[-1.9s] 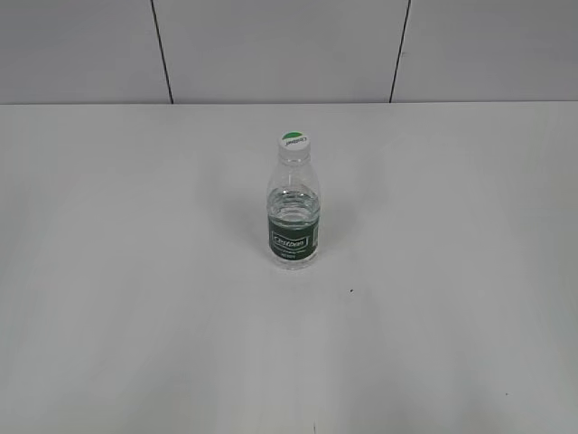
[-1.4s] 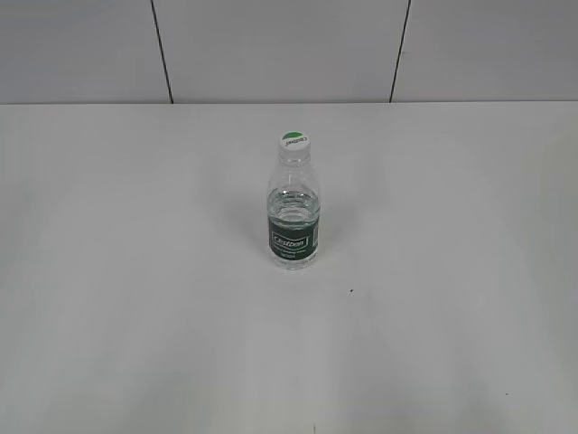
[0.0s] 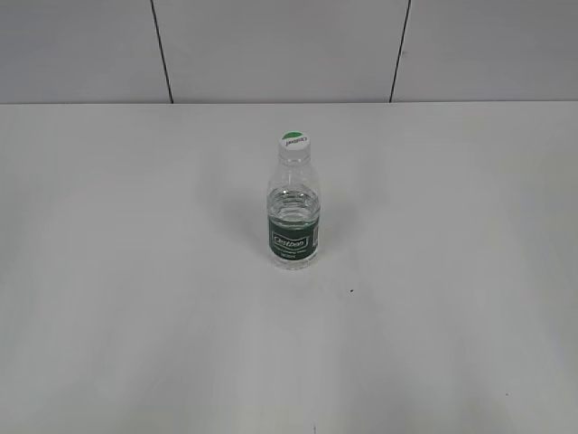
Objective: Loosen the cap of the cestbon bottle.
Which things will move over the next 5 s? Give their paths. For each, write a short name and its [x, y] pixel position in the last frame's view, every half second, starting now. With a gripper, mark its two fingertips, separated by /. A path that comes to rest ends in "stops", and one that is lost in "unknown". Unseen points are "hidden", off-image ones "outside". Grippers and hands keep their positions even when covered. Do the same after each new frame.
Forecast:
robot's left gripper: outside outside outside outside outside [42, 148]/[86, 163] [117, 169]/[144, 185] [187, 203]/[197, 228] [254, 200]/[260, 236] [278, 192]/[288, 227] [300, 203]/[312, 236]

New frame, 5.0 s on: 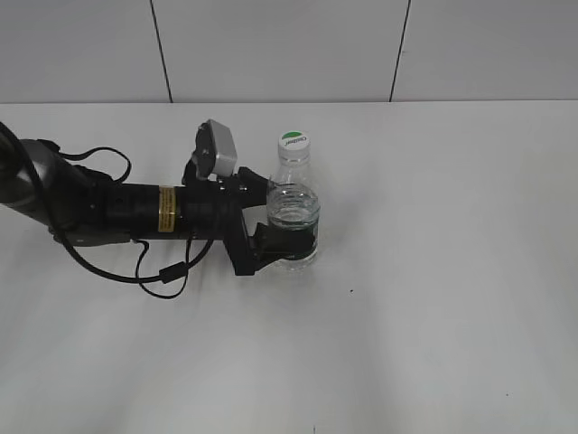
robot's left gripper: [298, 205]/[310, 237] [310, 214]/[320, 239] stops
robot's right gripper: outside outside outside outside [489, 102]/[534, 86] [358, 81]/[398, 61] [291, 87]/[332, 70] [287, 123]/[328, 106] [284, 147]/[322, 127] [278, 158]/[310, 141] [289, 154]/[309, 142]

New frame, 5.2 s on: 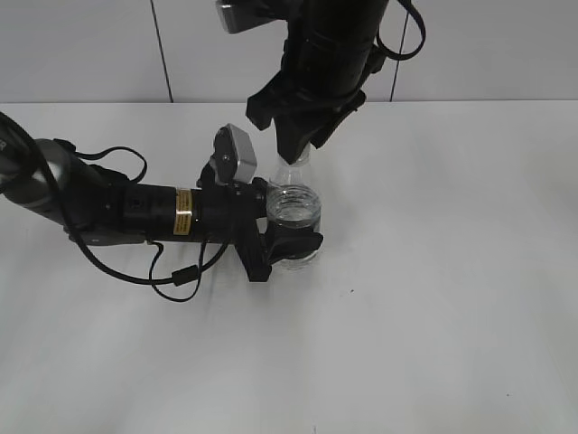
white and green bottle cap: [294, 144] [291, 145] [292, 143] [294, 146] [294, 146] hidden hidden [437, 108] hidden hidden [439, 229]
robot's right gripper: [289, 155]/[309, 142] [297, 158]/[300, 137] [306, 153]/[290, 132] [314, 148]/[292, 131] [314, 140]/[292, 122] [313, 124]/[301, 100] [329, 102]/[343, 82] [441, 135]/[460, 126] [452, 192]/[472, 186] [436, 223]/[456, 219] [431, 232]/[456, 226]

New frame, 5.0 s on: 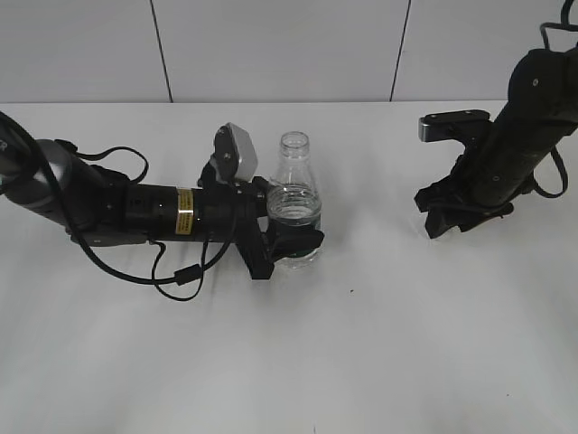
robot's left gripper: [310, 212]/[319, 235] [307, 210]/[320, 239] [281, 222]/[287, 257] [215, 193]/[221, 225] [148, 114]/[174, 143] [36, 69]/[84, 85] outside/[1, 135] outside/[13, 164] outside/[16, 162] outside outside
robot's right gripper: [431, 232]/[456, 226] [426, 235]/[460, 227] [427, 236]/[461, 227] [424, 206]/[458, 197] [431, 146]/[465, 135] [460, 105]/[496, 90] [475, 105]/[512, 88] [484, 84]/[524, 71] [542, 69]/outside [569, 111]/outside outside

